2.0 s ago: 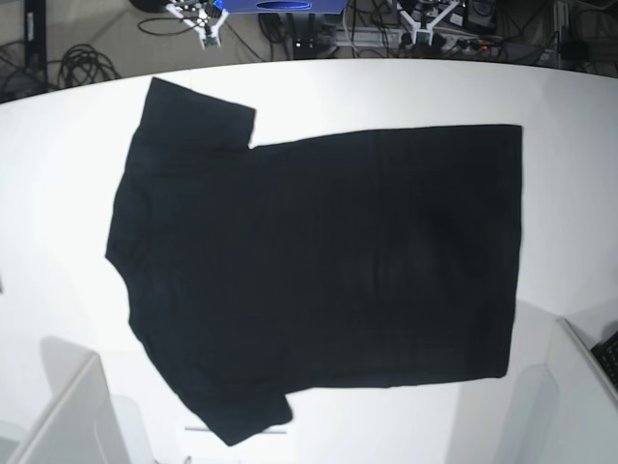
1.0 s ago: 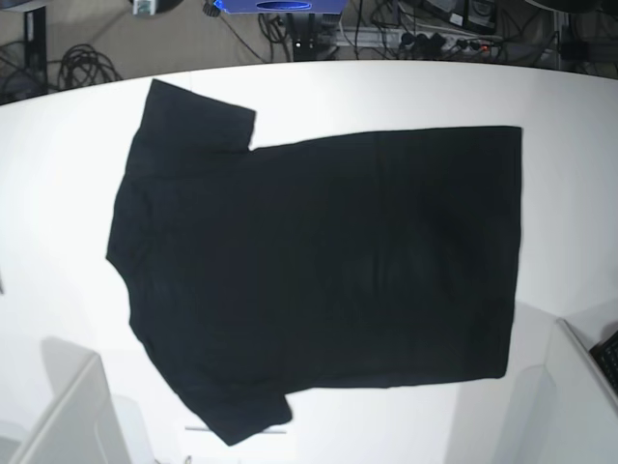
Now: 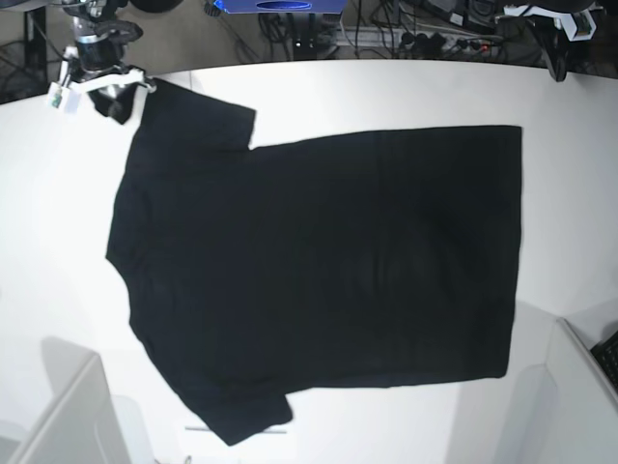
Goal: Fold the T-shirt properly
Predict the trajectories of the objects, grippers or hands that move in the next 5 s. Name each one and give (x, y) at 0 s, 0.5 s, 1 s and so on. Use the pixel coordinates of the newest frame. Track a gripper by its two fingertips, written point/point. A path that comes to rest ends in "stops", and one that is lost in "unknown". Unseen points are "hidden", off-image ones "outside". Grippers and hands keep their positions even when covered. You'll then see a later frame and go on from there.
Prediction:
black T-shirt: (305, 258) (305, 258) (305, 258) (305, 258) (305, 255) (305, 253) (306, 235) (306, 234) (310, 248) (316, 266) (319, 270)
robot's left gripper: (561, 79)/(561, 79) (569, 104)/(543, 115) (582, 116)/(559, 127) (532, 127)/(509, 137) (513, 151)/(499, 159) (502, 146)/(501, 146) (508, 120)/(507, 120) (506, 135)/(505, 135) (504, 159)/(503, 159) (510, 177)/(509, 177) (513, 192)/(512, 192)
robot's right gripper: (116, 127)/(103, 120) (126, 129)/(108, 115) (162, 127)/(143, 116) (155, 116)/(155, 115) (155, 116)/(155, 115) (150, 114)/(150, 114) (144, 88)/(144, 87) (137, 133)/(136, 133) (138, 186)/(138, 186) (132, 236)/(132, 236) (145, 254)/(145, 254)

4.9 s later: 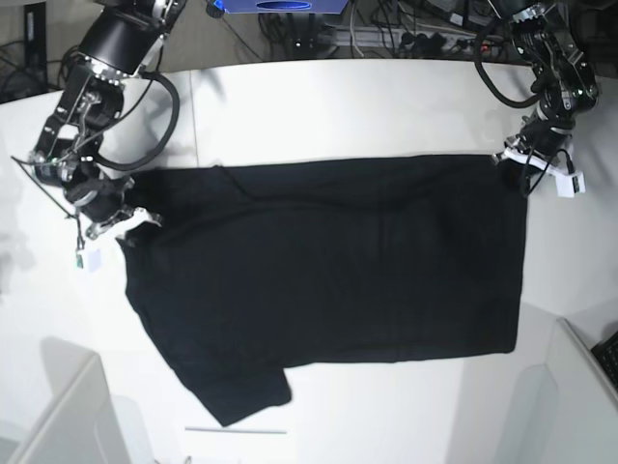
black T-shirt: (319, 269) (320, 273) (320, 275) (318, 276) (317, 274) (317, 274) (316, 264) (316, 249) (315, 234) (317, 216) (319, 198)
robot's left gripper: (509, 190)/(508, 190) (516, 205)/(515, 205) (515, 218)/(514, 218) (513, 229)/(512, 229) (583, 202)/(549, 228) (551, 161)/(525, 189) (528, 191)/(504, 218) (510, 194)/(508, 195) (517, 162)/(515, 164) (523, 123)/(522, 124) (525, 109)/(523, 110)
robot's right gripper: (143, 249)/(142, 249) (151, 264)/(150, 264) (160, 273)/(160, 273) (160, 277)/(154, 275) (89, 250)/(76, 236) (114, 194)/(107, 177) (118, 212)/(112, 195) (115, 199)/(114, 197) (104, 164)/(103, 163) (105, 118)/(104, 116) (101, 108)/(100, 107)

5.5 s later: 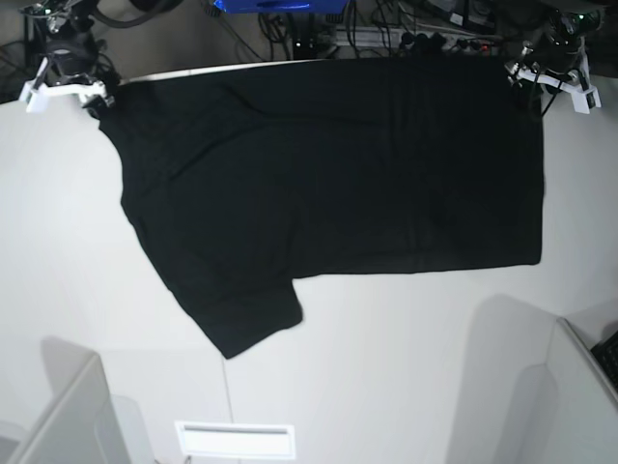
black T-shirt: (322, 180) (322, 180) (322, 180) (322, 180) (322, 180) (322, 180) (322, 180) (322, 180) (316, 188) (310, 199) (309, 196)
robot's left gripper: (547, 95)/(519, 108) outside/(592, 205) (610, 263)/(573, 269) (593, 257)/(564, 266) (588, 242)/(554, 255) (570, 239)/(539, 255) (545, 263)/(514, 278) (524, 267)/(522, 268) (508, 293)/(507, 293) (490, 319)/(489, 320) (506, 295)/(504, 295)
robot's right gripper: (96, 121)/(85, 105) (102, 243)/(88, 233) (151, 321)/(130, 309) (179, 321)/(154, 311) (191, 317)/(175, 312) (191, 311)/(190, 311) (196, 311)/(195, 311) (195, 313)/(195, 313) (183, 328)/(182, 327) (147, 329)/(147, 329) (147, 312)/(146, 312)

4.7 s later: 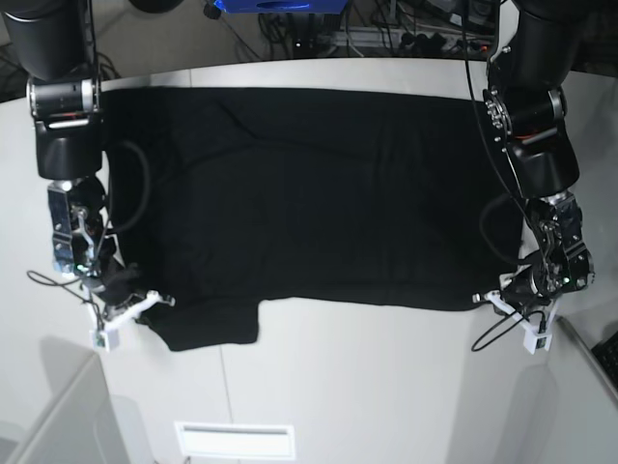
black T-shirt: (308, 202) (309, 192) (311, 178) (314, 164) (319, 154) (321, 152) (321, 152) (321, 152) (321, 152) (320, 158) (315, 197)
robot's left gripper: (496, 312)/(495, 312) (519, 287)/(517, 287) (529, 267)/(528, 267) (542, 244)/(541, 243) (535, 211)/(534, 211) (535, 191)/(533, 191) (542, 183)/(524, 182) (533, 196)/(533, 196) (522, 177)/(521, 177) (504, 166)/(504, 166) (505, 201)/(505, 201)
robot's right gripper: (147, 327)/(146, 327) (142, 308)/(141, 308) (123, 270)/(122, 270) (126, 234)/(126, 234) (119, 201)/(118, 201) (130, 159)/(129, 159) (134, 159)/(124, 156) (127, 202)/(126, 202) (119, 196)/(119, 196) (138, 184)/(138, 184) (136, 213)/(135, 213)

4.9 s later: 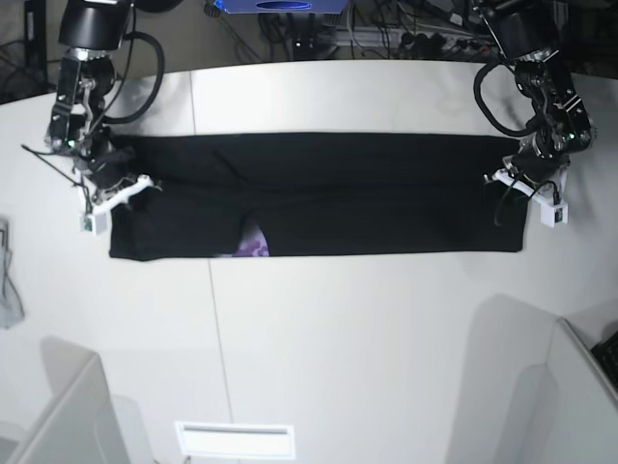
black T-shirt: (315, 195) (315, 209) (316, 223) (315, 222) (316, 222) (316, 222) (321, 220) (313, 220) (297, 220) (280, 220) (272, 220)
robot's left gripper: (503, 195)/(503, 195) (514, 231)/(514, 231) (554, 219)/(554, 219) (564, 206)/(520, 218) (531, 218)/(493, 232) (508, 217)/(505, 218) (526, 221)/(523, 222) (467, 234)/(463, 233) (387, 237)/(384, 236) (344, 230)/(341, 229) (313, 228)/(309, 227)
robot's right gripper: (137, 206)/(137, 206) (130, 231)/(130, 231) (135, 251)/(134, 251) (158, 233)/(158, 233) (161, 223)/(161, 223) (161, 213)/(161, 213) (164, 205)/(164, 205) (160, 206)/(160, 206) stops

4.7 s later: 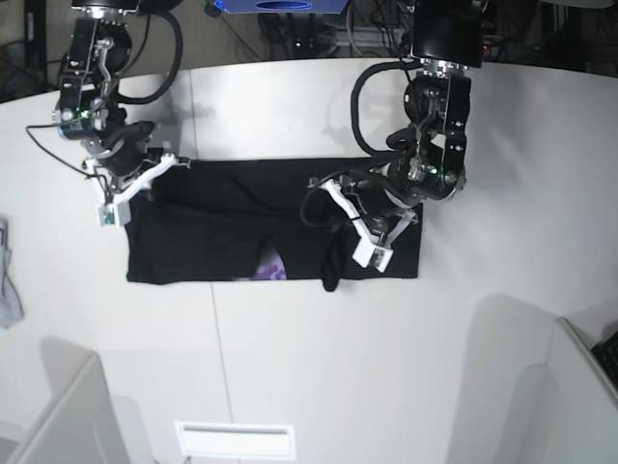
black T-shirt: (273, 220) (270, 220) (269, 220) (269, 220) (269, 219) (269, 219) (269, 219) (270, 219) (270, 219) (271, 221) (301, 224)
robot's left gripper: (325, 228)/(322, 227) (309, 230)/(305, 229) (309, 226)/(306, 225) (316, 228)/(297, 222) (265, 215)/(234, 198) (480, 224)/(480, 224) (542, 192)/(542, 192) (489, 191)/(489, 191) (451, 202)/(451, 202) (402, 219)/(401, 219) (404, 219)/(404, 219)
robot's right gripper: (160, 205)/(160, 205) (147, 206)/(147, 206) (146, 207)/(145, 207) (146, 207)/(145, 207) (143, 209)/(143, 209) (137, 252)/(106, 240) (127, 242)/(103, 226) (159, 236)/(137, 222) (146, 230)/(142, 228) (176, 256)/(172, 256) (260, 254)/(255, 255)

